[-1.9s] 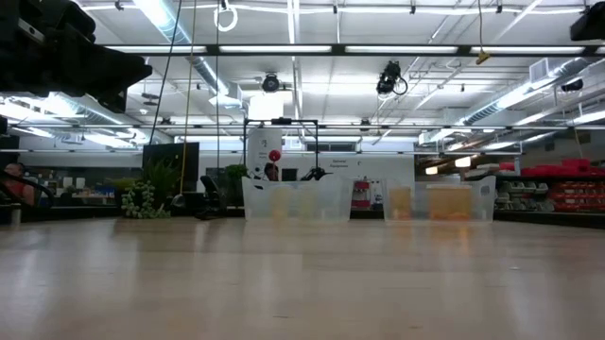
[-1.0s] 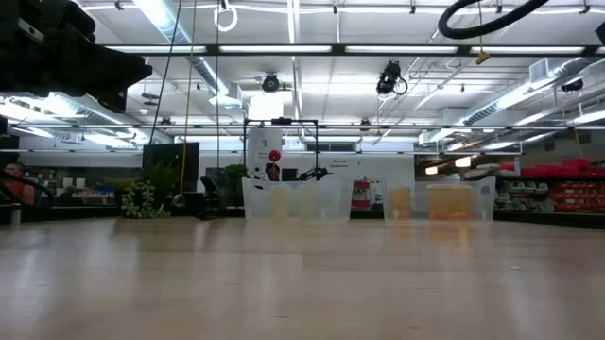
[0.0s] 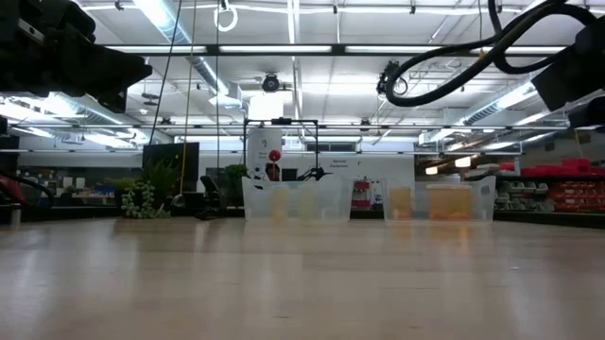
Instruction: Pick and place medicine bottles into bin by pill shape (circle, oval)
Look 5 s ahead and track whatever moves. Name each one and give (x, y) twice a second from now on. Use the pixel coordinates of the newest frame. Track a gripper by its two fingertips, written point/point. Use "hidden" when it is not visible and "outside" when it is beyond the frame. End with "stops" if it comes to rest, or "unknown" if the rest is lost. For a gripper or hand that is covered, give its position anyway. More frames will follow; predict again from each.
amber medicine bottle: hidden hidden (535, 178) (490, 160) (466, 154) (466, 162) (465, 174) (461, 180) (457, 180) (448, 180) (458, 188)
amber medicine bottle: (441, 202) (441, 202) (441, 202) (441, 202) (441, 202) (441, 202) (441, 202) (438, 202) (433, 202) (423, 202) (424, 202)
robot's right gripper: outside outside/(593, 180) (562, 174)/(539, 177) (499, 154)/(486, 155) (471, 153)/(464, 152) (472, 160)/(468, 159) (474, 174)/(471, 173) (465, 181)/(464, 180) (459, 181)/(459, 181) (445, 181)/(446, 180) (466, 193)/(466, 193)

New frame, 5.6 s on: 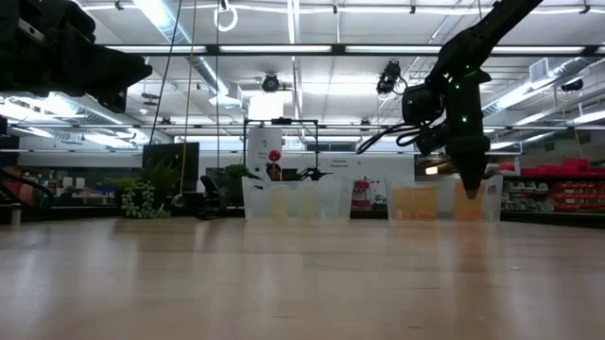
robot's right gripper: (471, 198)/(470, 198) (470, 198)/(469, 198) (469, 198)/(468, 198) (456, 182)/(457, 183) (444, 164)/(446, 166) (438, 123)/(440, 128) (434, 19)/(431, 39) outside/(447, 8) (466, 18)/(453, 34) (477, 44)/(466, 55) (475, 53)/(468, 62)

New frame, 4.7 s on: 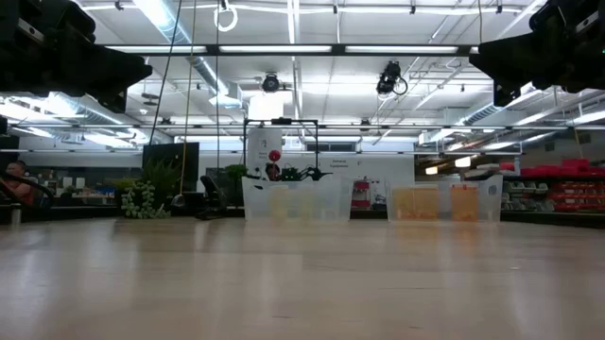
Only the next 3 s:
robot's right gripper: (479, 49)/(470, 58) (474, 63)/(468, 71) stops

